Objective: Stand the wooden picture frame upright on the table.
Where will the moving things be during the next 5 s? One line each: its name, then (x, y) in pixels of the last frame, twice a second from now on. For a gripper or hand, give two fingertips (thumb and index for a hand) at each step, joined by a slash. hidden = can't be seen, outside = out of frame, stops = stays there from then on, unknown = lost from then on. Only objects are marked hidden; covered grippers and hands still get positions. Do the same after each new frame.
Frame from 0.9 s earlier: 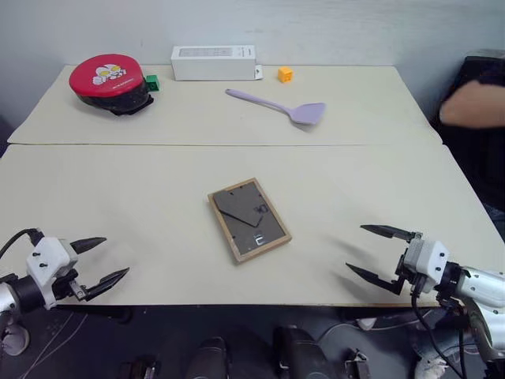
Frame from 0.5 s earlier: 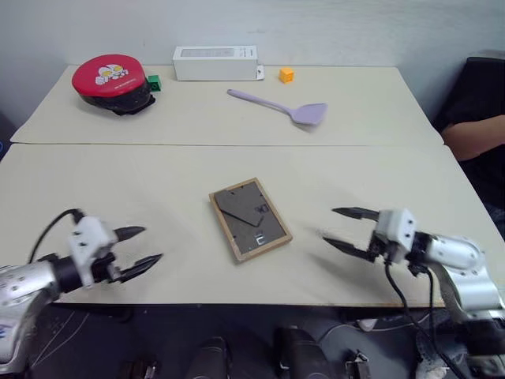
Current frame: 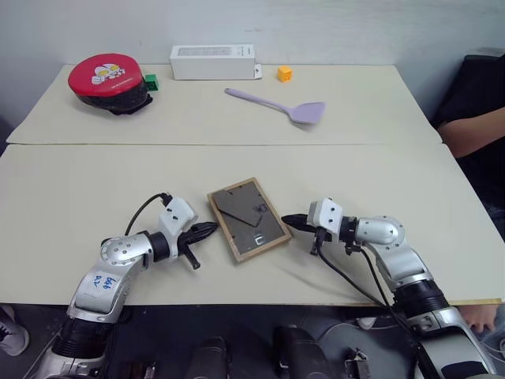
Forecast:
wooden picture frame: (249, 220) (250, 220) (250, 220) (252, 218) (254, 215) (243, 210) (249, 211) (254, 212) (256, 215) (256, 217) (256, 220)
left gripper: (218, 224)/(219, 226) (222, 216)/(222, 219) (190, 233)/(198, 240) (228, 228)/(221, 235) (248, 228)/(238, 233) (238, 230)/(231, 233) (240, 235)/(234, 238) (243, 235)/(237, 238) (245, 235)/(239, 238) (245, 234)/(238, 235) (245, 232)/(238, 231)
right gripper: (281, 218)/(282, 220) (279, 231)/(279, 233) (294, 235)/(294, 237) (283, 236)/(283, 238) (280, 238)/(280, 240) (294, 213)/(289, 230) (269, 186)/(259, 208) (254, 197)/(238, 224) (275, 197)/(269, 231) (277, 195)/(273, 223) (279, 193)/(276, 216)
human hand: (458, 322)/(469, 328) (458, 331)/(469, 335) (466, 330)/(478, 335) (467, 334)/(479, 340) (467, 336)/(478, 342) outside (469, 336)/(480, 342) (466, 335)/(477, 341) (466, 332)/(477, 339) (463, 329)/(475, 336) (461, 326)/(473, 332)

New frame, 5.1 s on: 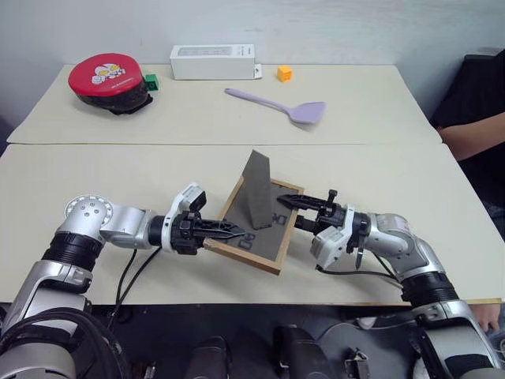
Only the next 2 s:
wooden picture frame: (256, 220) (271, 199) (287, 178) (297, 174) (296, 171)
left gripper: (245, 233)/(238, 232) (224, 214)/(223, 230) (203, 195)/(209, 228) (198, 191)/(208, 229) (203, 196)/(211, 234)
right gripper: (277, 198)/(276, 216) (282, 199)/(285, 206) (287, 200)/(294, 196) (291, 204)/(299, 196) (290, 204)/(297, 195)

